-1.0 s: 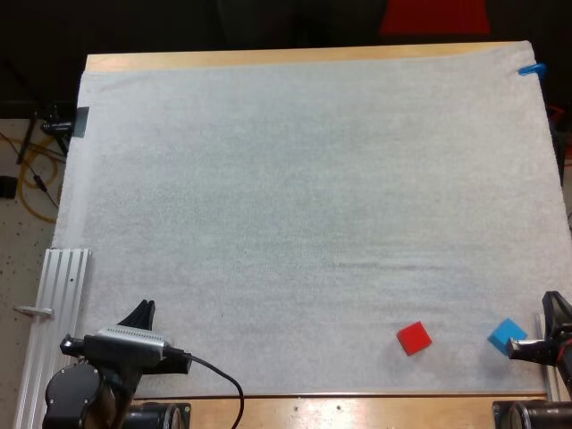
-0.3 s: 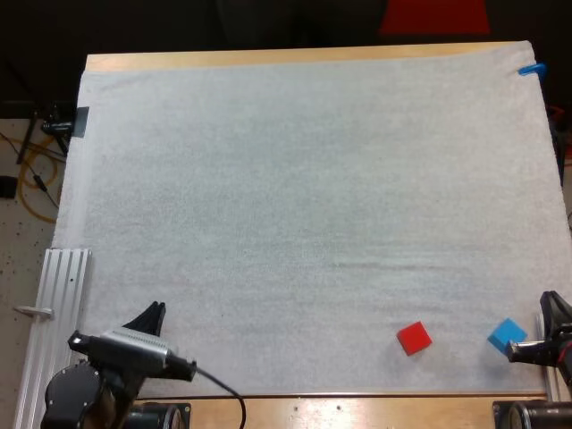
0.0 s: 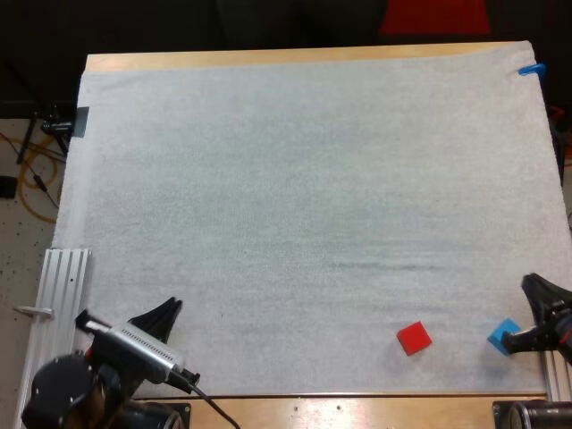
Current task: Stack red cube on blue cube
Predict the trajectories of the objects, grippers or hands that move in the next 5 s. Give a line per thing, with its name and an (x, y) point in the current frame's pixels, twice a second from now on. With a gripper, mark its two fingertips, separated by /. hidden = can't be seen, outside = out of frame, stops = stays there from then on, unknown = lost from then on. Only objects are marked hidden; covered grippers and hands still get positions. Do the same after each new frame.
robot's left gripper: (173, 306)/(173, 306) (236, 317)/(236, 317) (269, 324)/(269, 324) stops
robot's right gripper: (532, 282)/(532, 282) (481, 296)/(481, 296) (436, 314)/(436, 314) (447, 323)/(404, 306) (439, 347)/(405, 319) (432, 351)/(402, 325) (429, 327)/(409, 309) (486, 324)/(468, 301) (524, 343)/(511, 319) (522, 342)/(509, 318) (524, 346)/(507, 314)

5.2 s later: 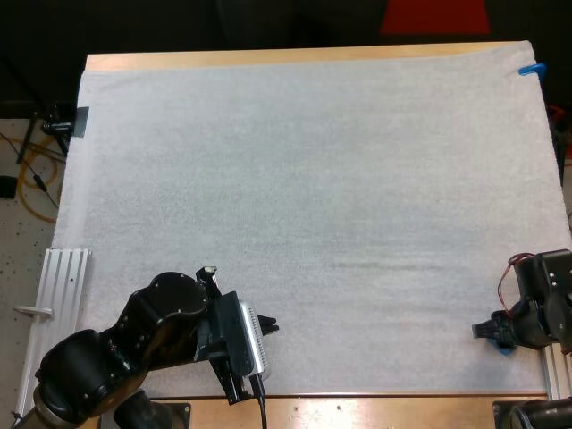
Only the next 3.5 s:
robot's left gripper: (269, 326)/(269, 326) (258, 292)/(258, 292) (156, 213)/(156, 213) (122, 231)/(122, 231) (95, 316)/(95, 316) (106, 332)/(106, 332) (134, 302)/(134, 302) (149, 304)/(149, 304)
robot's right gripper: (524, 346)/(507, 314) (529, 288)/(516, 253) (531, 229)/(524, 196) (548, 224)/(543, 191) outside outside (547, 313)/(550, 291) (538, 318)/(539, 294)

